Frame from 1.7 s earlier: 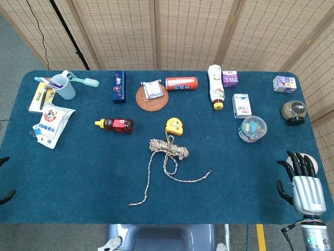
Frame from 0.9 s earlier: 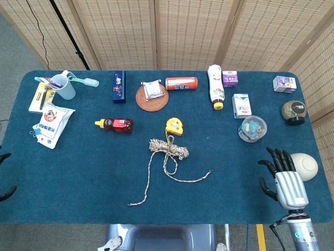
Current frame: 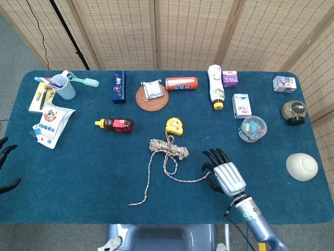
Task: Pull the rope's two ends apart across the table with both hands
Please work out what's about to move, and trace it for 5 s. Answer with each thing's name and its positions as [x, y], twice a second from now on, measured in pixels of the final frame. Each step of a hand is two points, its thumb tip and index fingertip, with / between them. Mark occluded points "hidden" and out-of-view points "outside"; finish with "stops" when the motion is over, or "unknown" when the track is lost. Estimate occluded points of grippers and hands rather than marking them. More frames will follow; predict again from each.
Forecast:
left robot hand: [20, 179]/[17, 146] [18, 178]/[14, 145] [15, 178]/[11, 145] [16, 178]/[12, 145] [17, 179]/[13, 146] [17, 179]/[14, 147] [18, 179]/[14, 147] [17, 179]/[12, 147] [16, 180]/[11, 147] [17, 179]/[13, 147] [20, 179]/[17, 147]
right robot hand: [208, 177]/[203, 169] [199, 179]/[195, 172] [191, 181]/[188, 174] [192, 181]/[189, 175] [193, 180]/[191, 176] [194, 180]/[192, 177] [194, 179]/[192, 177] [193, 180]/[191, 177] [192, 180]/[191, 178] [194, 181]/[192, 178] [195, 181]/[194, 178]

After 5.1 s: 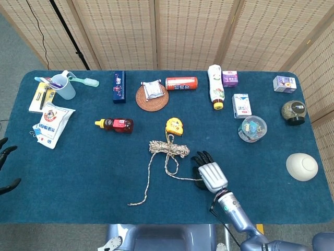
left robot hand: [20, 179]/[17, 147] [23, 179]/[20, 147] [38, 178]/[39, 148] [56, 177]/[64, 149] [89, 179]/[98, 161] [118, 180]/[128, 170] [131, 177]/[141, 169] [142, 174]/[150, 169] [148, 173]/[155, 170] [151, 174]/[158, 170] [153, 174]/[159, 171]
right robot hand: [195, 180]/[195, 177] [197, 179]/[197, 176] [200, 178]/[199, 175] [202, 178]/[202, 175] [203, 179]/[203, 176] [204, 179]/[204, 176] [206, 179]/[205, 176] [208, 177]/[207, 174] [209, 176]/[209, 173] [211, 176]/[210, 173] [212, 176]/[212, 173]

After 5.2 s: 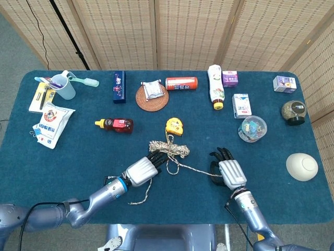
left robot hand: [153, 175]/[159, 171] [154, 175]/[159, 172] [154, 174]/[158, 172] [155, 173]/[158, 171] [156, 174]/[159, 171] [156, 173]/[159, 171] [147, 168]/[150, 166] [124, 157]/[127, 154] [102, 148]/[104, 144] [79, 138]/[81, 134] [55, 132]/[57, 128]
right robot hand: [212, 176]/[212, 173] [212, 176]/[212, 173] [211, 177]/[211, 174] [212, 177]/[211, 174] [212, 177]/[212, 174] [213, 177]/[213, 174] [215, 175]/[215, 172] [221, 172]/[221, 168] [229, 167]/[229, 164] [239, 163]/[240, 160] [248, 162]/[249, 158]

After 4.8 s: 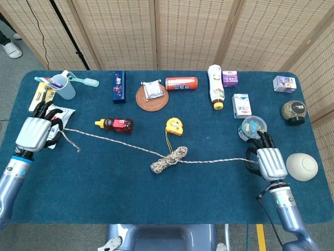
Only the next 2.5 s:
braided rope bundle: [167, 157] [162, 149] [162, 149] stops
left robot hand: [59, 133]/[62, 129] [46, 130]/[48, 126] [81, 134]/[83, 130] [93, 155]/[103, 120] [52, 173]/[50, 137] [18, 188]/[8, 151]
right robot hand: [247, 162]/[247, 158] [252, 162]/[253, 158] [229, 157]/[228, 153] [219, 164]/[221, 131] [246, 170]/[251, 137] [267, 175]/[275, 142]

